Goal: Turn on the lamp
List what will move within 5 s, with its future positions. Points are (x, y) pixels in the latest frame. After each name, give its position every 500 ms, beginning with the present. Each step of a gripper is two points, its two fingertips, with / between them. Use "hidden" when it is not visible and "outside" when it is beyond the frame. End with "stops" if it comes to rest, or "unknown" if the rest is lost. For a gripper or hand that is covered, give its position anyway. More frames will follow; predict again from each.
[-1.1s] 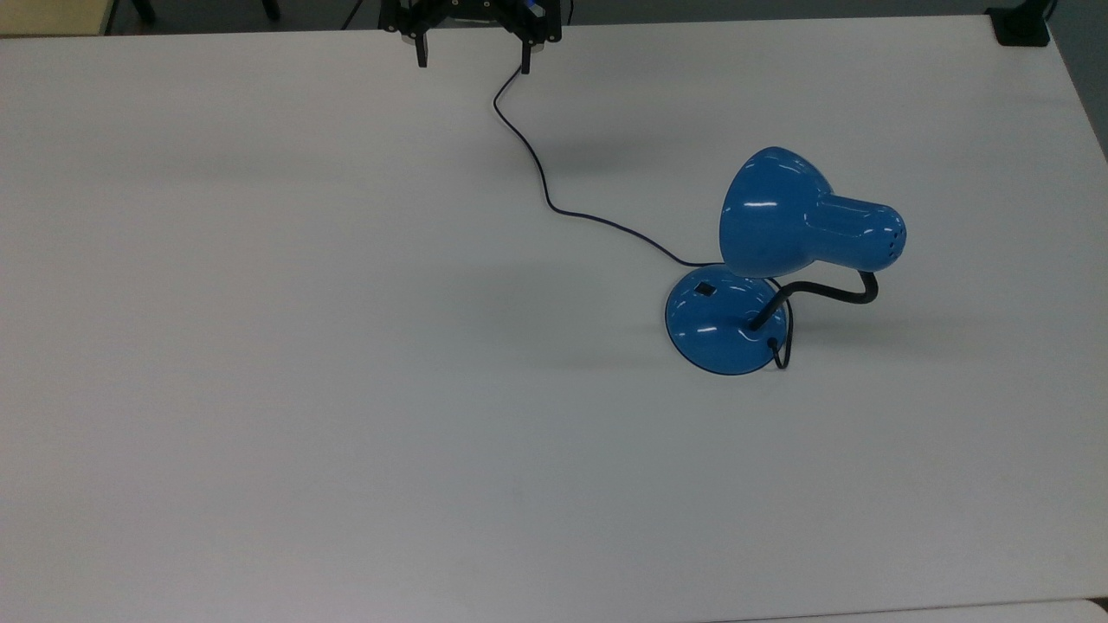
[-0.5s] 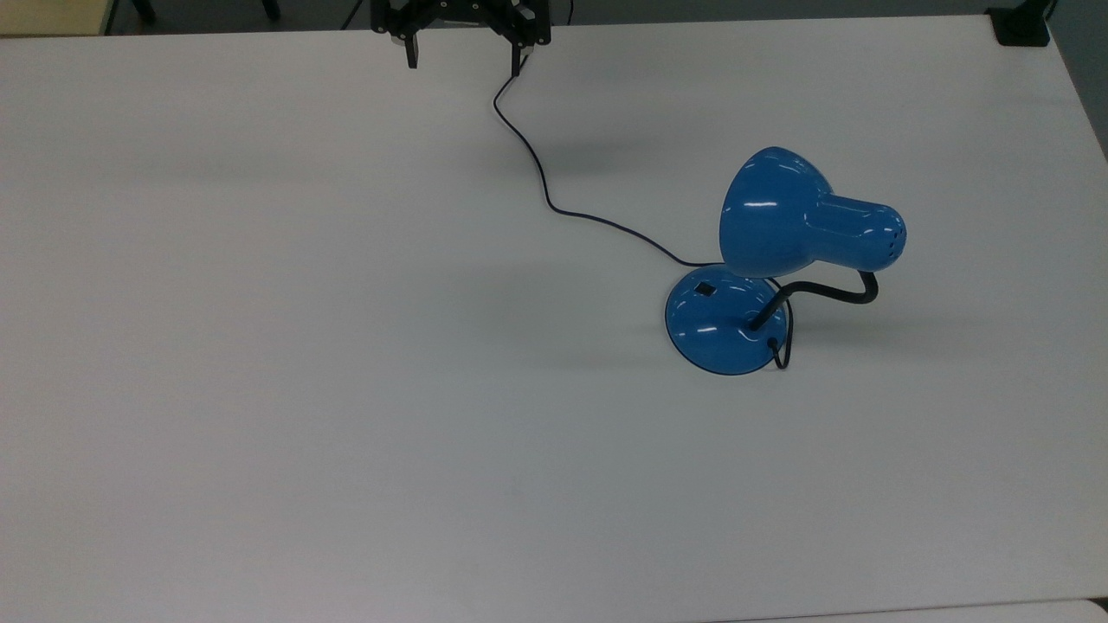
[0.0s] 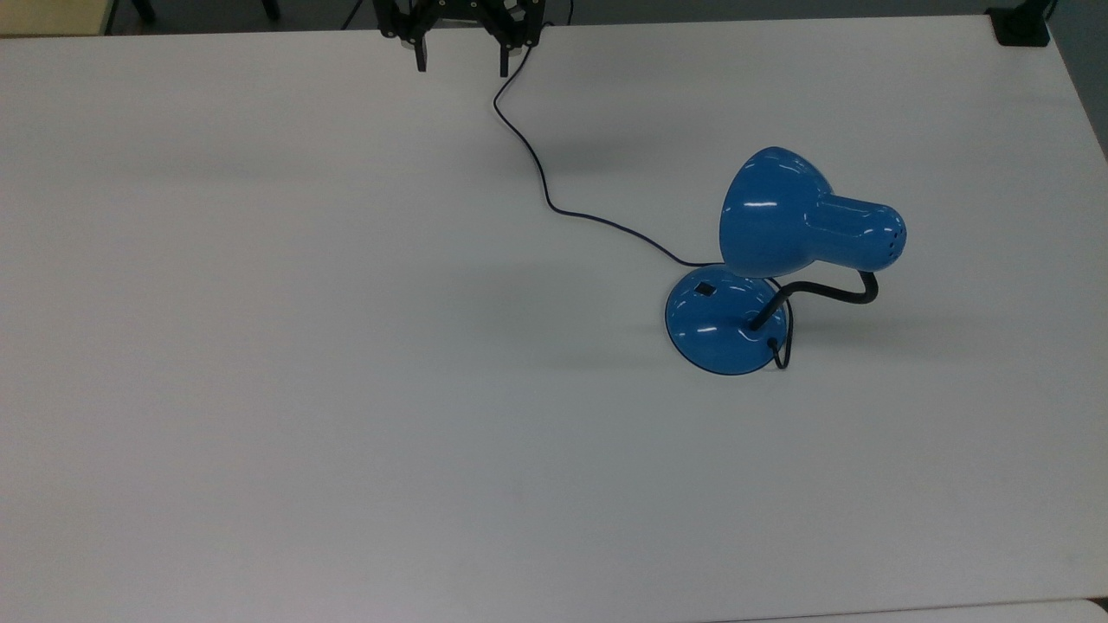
gripper: (425, 63)/(500, 68) (463, 74)/(464, 74) (539, 174)/(540, 174) (657, 258)/(658, 257) (691, 280)/(692, 279) (702, 295)/(703, 294) (705, 296)/(706, 295) (709, 297)/(709, 297) (709, 297)/(710, 297) (709, 302)/(709, 302) (649, 259)/(650, 258)

